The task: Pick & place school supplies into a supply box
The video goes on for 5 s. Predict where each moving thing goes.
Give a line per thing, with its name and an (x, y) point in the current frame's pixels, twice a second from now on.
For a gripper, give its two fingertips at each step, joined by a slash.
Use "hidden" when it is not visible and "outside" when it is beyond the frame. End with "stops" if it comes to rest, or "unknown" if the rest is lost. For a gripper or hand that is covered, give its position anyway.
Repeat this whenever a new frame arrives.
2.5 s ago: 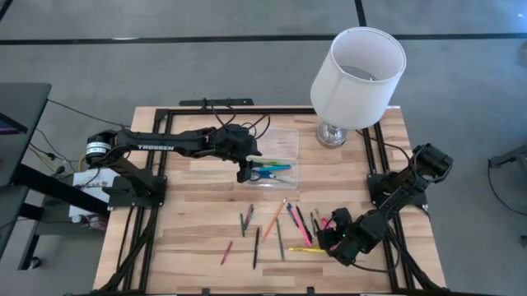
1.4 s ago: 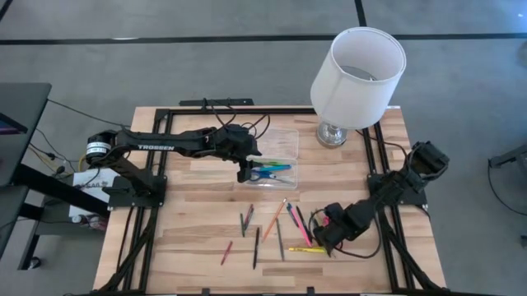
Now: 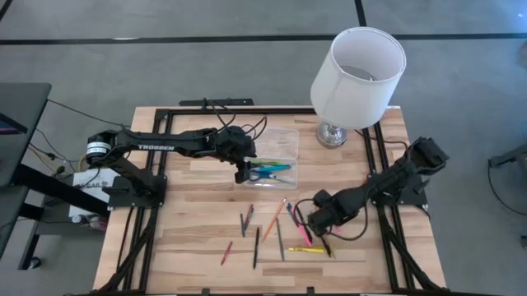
pink highlighter: (333, 220) (311, 184) (289, 164) (280, 169) (279, 176) (278, 182) stops
robot's left gripper: (257, 157)/(259, 166) (251, 160)/(253, 169) (243, 164)/(246, 173) (225, 164)/(229, 173) (221, 170)/(226, 178) (223, 181)/(226, 190) (224, 205)/(227, 212) (226, 238)/(229, 245) (228, 243)/(233, 251) (222, 247)/(228, 255) (221, 248)/(228, 254)
robot's right gripper: (327, 217)/(328, 217) (314, 187)/(315, 186) (285, 162)/(285, 162) (277, 174)/(277, 173) (274, 175)/(275, 172) (276, 177)/(277, 170) (307, 167)/(310, 161) (325, 159)/(328, 153) (334, 157)/(337, 150) stops

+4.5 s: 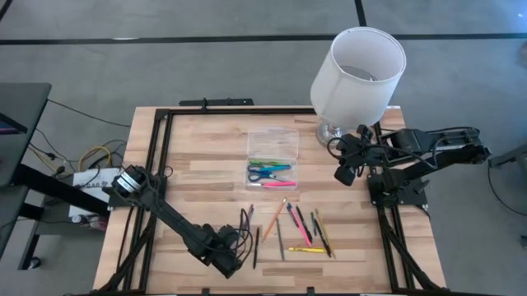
robot's left gripper: (222, 247)/(228, 255) (221, 248)/(228, 254) (221, 246)/(222, 248) (228, 237)/(228, 238) (245, 222)/(245, 222) (264, 184)/(264, 185) (263, 166)/(263, 169) (262, 165)/(262, 172) (257, 152)/(257, 161) stops
robot's right gripper: (334, 156)/(337, 150) (333, 156)/(337, 150) (334, 157)/(337, 150) (334, 155)/(337, 149) (334, 155)/(337, 149) (331, 155)/(334, 149) (329, 157)/(333, 152) (327, 192)/(332, 188) (318, 221)/(323, 219) (310, 225)/(316, 223) (310, 223)/(315, 222)

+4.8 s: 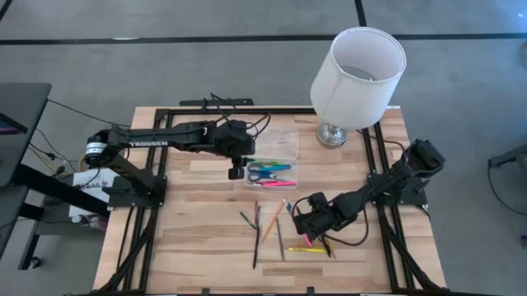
black pen: (323, 238) (323, 238) (323, 238) (323, 238) (325, 238) (327, 237) (327, 236) (322, 230) (310, 205) (288, 177) (278, 164)
yellow pencil: (325, 234) (325, 234) (325, 234) (326, 234) (334, 231) (338, 228) stops
robot's left gripper: (255, 151)/(255, 159) (253, 150)/(253, 159) (253, 150)/(253, 159) (253, 150)/(254, 158) (253, 150)/(254, 158) (253, 150)/(254, 158) (253, 150)/(254, 159) (248, 142)/(250, 150) (233, 133)/(235, 142) (228, 142)/(230, 150) (227, 144)/(230, 153)
robot's right gripper: (307, 223)/(313, 221) (310, 224)/(316, 222) (311, 226)/(316, 224) (317, 236)/(321, 233) (325, 234)/(328, 232) (329, 234)/(331, 233) (324, 231)/(325, 230) (319, 227)/(319, 227) (307, 200)/(308, 200) (271, 162)/(271, 161) (275, 166)/(275, 165)

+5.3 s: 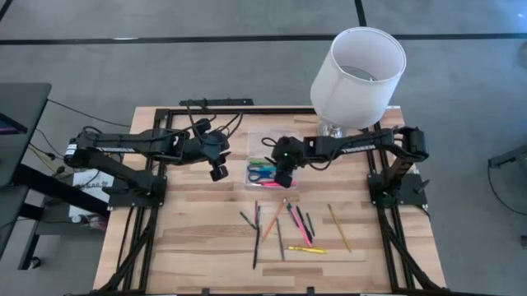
dark green marker: (248, 220) (248, 220) (248, 220) (248, 220) (248, 220) (248, 220) (248, 219) (247, 213) (247, 207) (250, 197) (263, 178)
robot's left gripper: (227, 143)/(231, 152) (230, 150)/(232, 159) (245, 178)/(245, 186) (243, 194)/(242, 202) (248, 208)/(245, 215) (249, 218)/(245, 224) (246, 216)/(244, 220) (239, 221)/(239, 222) (238, 220)/(238, 221) (254, 191)/(254, 192) (260, 166)/(260, 167)
robot's right gripper: (276, 167)/(277, 165) (276, 171)/(278, 164) (291, 172)/(292, 165) (308, 180)/(310, 174) (316, 193)/(318, 188) (321, 202)/(323, 196) (324, 206)/(326, 201) (324, 205)/(327, 199) stops

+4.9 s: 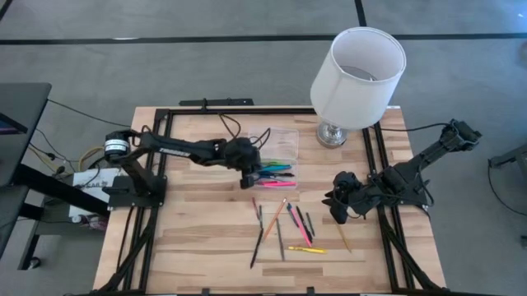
yellow pencil: (339, 228) (339, 228) (339, 228) (339, 228) (339, 228) (340, 228) (340, 229) (338, 226) (323, 202) (298, 178) (280, 167)
robot's left gripper: (261, 167)/(261, 168) (259, 162)/(260, 165) (261, 167)/(261, 171) (262, 172)/(263, 176) (262, 172)/(263, 176) (262, 172)/(263, 177) (262, 172)/(263, 176) (260, 168)/(261, 172) (246, 169)/(246, 174) (236, 182)/(237, 187) (232, 189)/(233, 195)
robot's right gripper: (323, 202)/(325, 197) (326, 200)/(330, 196) (331, 215)/(336, 213) (336, 226)/(341, 224) (338, 230)/(344, 228) (343, 228)/(343, 228) (343, 227)/(343, 227) (340, 224)/(340, 224) (319, 208)/(319, 208) (287, 174)/(287, 174) (279, 170)/(279, 170)

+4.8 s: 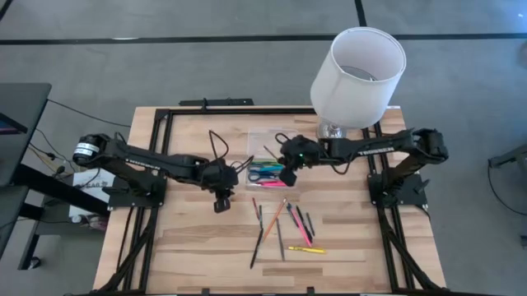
robot's left gripper: (234, 188)/(235, 193) (229, 188)/(230, 193) (229, 187)/(230, 192) (253, 198)/(251, 203) (257, 205)/(255, 209) (258, 202)/(256, 206) (259, 205)/(257, 208) (255, 205)/(253, 209) (250, 208)/(249, 212) (248, 211)/(248, 212) (245, 208)/(245, 209)
robot's right gripper: (278, 162)/(278, 162) (278, 175)/(278, 175) (274, 178)/(276, 173) (290, 170)/(292, 165) (315, 184)/(318, 179) (322, 197)/(325, 193) (323, 201)/(326, 197) (323, 201)/(326, 197) (325, 200)/(328, 196) stops

